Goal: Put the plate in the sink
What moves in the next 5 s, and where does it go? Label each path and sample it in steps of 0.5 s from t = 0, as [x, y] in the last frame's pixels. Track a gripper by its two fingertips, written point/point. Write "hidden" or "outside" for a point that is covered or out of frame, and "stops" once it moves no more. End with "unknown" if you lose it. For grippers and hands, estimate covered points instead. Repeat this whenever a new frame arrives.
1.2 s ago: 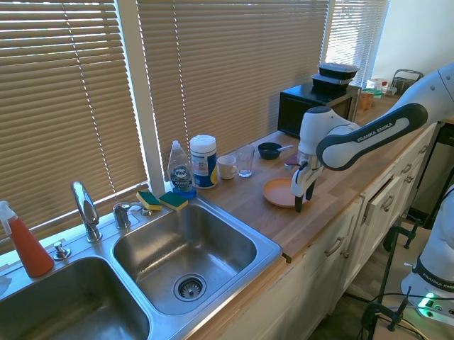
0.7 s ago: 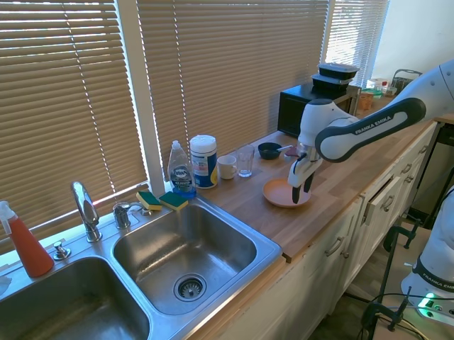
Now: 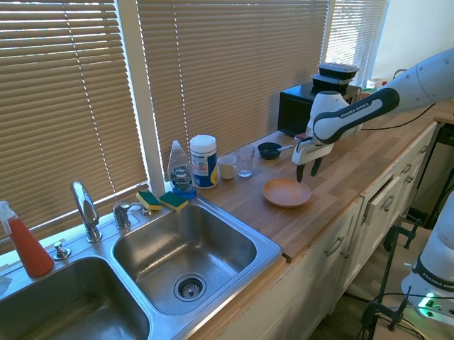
orange plate: [287, 193] [287, 193] [286, 193] [285, 193] [283, 195] [277, 195] [272, 194] [262, 198] [235, 223] [206, 266] [203, 278]
gripper: [311, 177]/[299, 183] [307, 185]/[295, 188] [301, 184]/[290, 187] [298, 184]/[289, 187] [297, 189]/[291, 190] [295, 190]/[294, 191] [294, 185]/[294, 185] [278, 181]/[278, 181] [246, 206]/[246, 206] [218, 245]/[218, 245] [209, 251]/[209, 251]

